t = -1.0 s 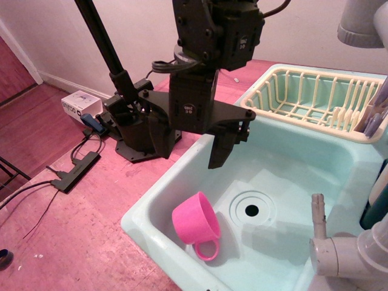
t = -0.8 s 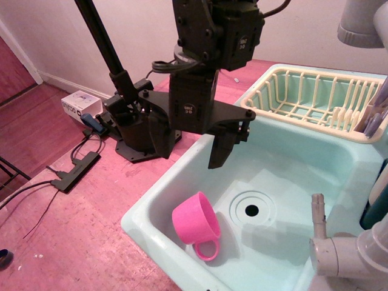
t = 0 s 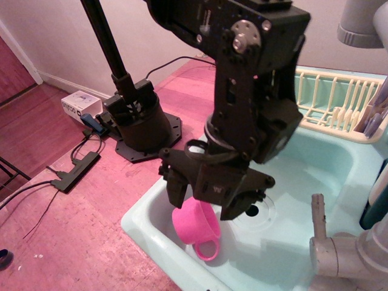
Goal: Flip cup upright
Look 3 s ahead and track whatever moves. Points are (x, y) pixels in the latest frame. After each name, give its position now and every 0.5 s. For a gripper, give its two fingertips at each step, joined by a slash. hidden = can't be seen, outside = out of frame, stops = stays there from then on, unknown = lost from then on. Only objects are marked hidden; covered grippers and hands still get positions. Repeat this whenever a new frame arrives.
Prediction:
pink cup: (197, 222) (192, 224) (186, 225) (192, 233) (215, 247) (204, 230) (200, 227)
black robot gripper: (179, 207)/(223, 219) (166, 213)/(208, 227) (158, 212)/(198, 226) (160, 228)/(197, 241) (176, 241)/(211, 255) (153, 218)/(187, 233) (142, 203)/(178, 220)

